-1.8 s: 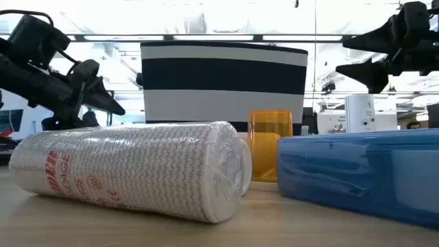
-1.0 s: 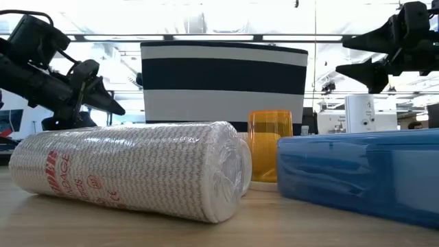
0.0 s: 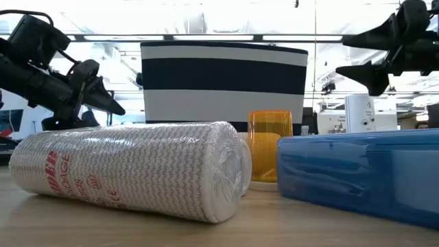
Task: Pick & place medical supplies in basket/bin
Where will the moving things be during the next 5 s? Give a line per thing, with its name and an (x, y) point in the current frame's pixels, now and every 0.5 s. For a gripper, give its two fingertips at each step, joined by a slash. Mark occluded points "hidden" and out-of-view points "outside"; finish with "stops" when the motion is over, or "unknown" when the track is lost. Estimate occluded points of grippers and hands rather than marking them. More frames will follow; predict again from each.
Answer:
robot's right gripper: (342, 43)/(335, 69) (339, 42)/(336, 79) (334, 49)/(335, 86) (337, 55)/(341, 96) (338, 55)/(339, 96) (337, 56)/(338, 96) (338, 57)/(338, 97) (334, 61)/(335, 99) (337, 58)/(338, 98) (331, 71)/(340, 100) (327, 129)/(332, 126)

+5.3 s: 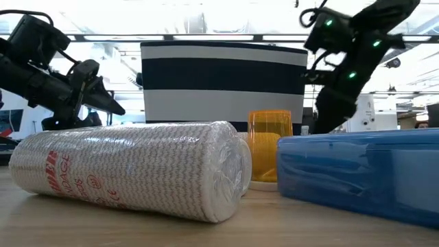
small white bottle: hidden hidden hidden (283, 53) (260, 9) (250, 24) (247, 40) (247, 47) hidden hidden hidden
robot's left gripper: (114, 137)/(124, 118) (114, 137)/(124, 119) (114, 137)/(124, 118) (114, 137)/(124, 118) (114, 137)/(124, 119) (114, 137)/(124, 118) (114, 137)/(124, 118) (114, 137)/(124, 118) (114, 137)/(124, 119) (117, 132)/(131, 106) (87, 106)/(107, 97)
robot's right gripper: (309, 142)/(313, 135) (308, 168)/(311, 160) (308, 159)/(312, 157) (282, 37)/(286, 44) (254, 24)/(261, 29) (247, 20)/(253, 24) (243, 42)/(249, 46) (247, 55)/(256, 59) (245, 34)/(259, 41) stops

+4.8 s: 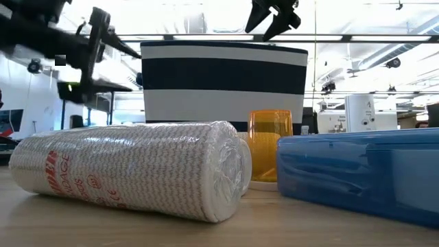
robot's left gripper: (132, 92)/(142, 66) (73, 111)/(91, 109) (48, 128)/(64, 139) (43, 164)/(56, 171) (61, 146)/(68, 148) outside (169, 9)/(180, 5) outside outside outside outside
robot's right gripper: (246, 32)/(262, 41) (248, 38)/(263, 45) (250, 40)/(265, 47) (250, 40)/(264, 47) (249, 39)/(264, 46) (252, 41)/(265, 48) (258, 46)/(270, 51) (271, 26)/(278, 39) (264, 20)/(273, 40) (259, 43)/(266, 56) (261, 43)/(266, 55)

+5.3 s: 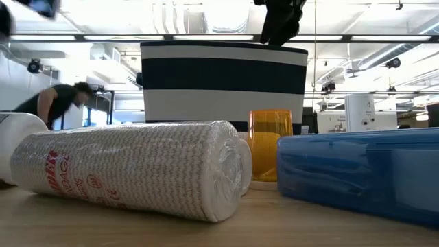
white bottle with red label: (14, 148) (15, 149) (51, 4) (178, 16) hidden hidden hidden hidden hidden hidden hidden
robot's left gripper: outside outside (74, 21)/outside (181, 21)/(194, 13) outside (52, 73)/(97, 57) (65, 149)/(109, 137) (62, 167)/(94, 161) (83, 101)/(101, 93) outside (173, 15)/(189, 3)
robot's right gripper: (261, 44)/(266, 54) (260, 43)/(267, 55) (258, 21)/(267, 30) (264, 2)/(275, 15) (270, 8)/(281, 21) (268, 12)/(280, 25) (268, 13)/(279, 25) (268, 13)/(279, 26) (268, 13)/(280, 26) (268, 13)/(279, 25) (272, 13)/(284, 26)

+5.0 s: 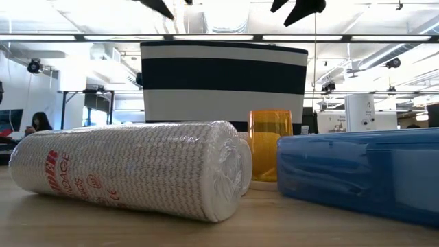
white medicine bottle: hidden hidden hidden hidden (113, 71) (150, 29) hidden hidden hidden hidden hidden
robot's left gripper: (173, 15)/(189, 3) (92, 64)/(110, 60) (98, 128)/(116, 129) (100, 150)/(114, 152) (103, 136)/(110, 136) outside (169, 9)/(183, 7) (111, 32)/(133, 25) (112, 128)/(141, 120) (116, 154)/(143, 151) (119, 134)/(130, 133)

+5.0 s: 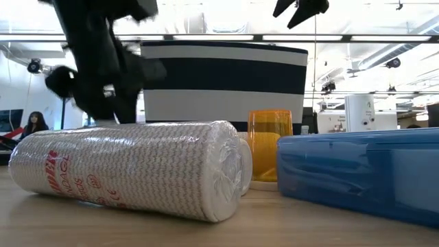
robot's left gripper: (119, 134)/(130, 133) outside (172, 5)/outside (129, 5)/outside (134, 112)/(130, 120) (143, 138)/(139, 144) (131, 156)/(128, 159) (116, 152)/(116, 152) outside (190, 45)/(195, 43) outside
robot's right gripper: (274, 17)/(287, 28) (273, 17)/(286, 28) (274, 17)/(287, 28) (280, 22)/(292, 31) (279, 21)/(290, 30) (278, 21)/(291, 31) (278, 21)/(291, 31) (277, 20)/(290, 30) (266, 6)/(276, 20) (270, 10)/(280, 24) (318, 14)/(320, 33)

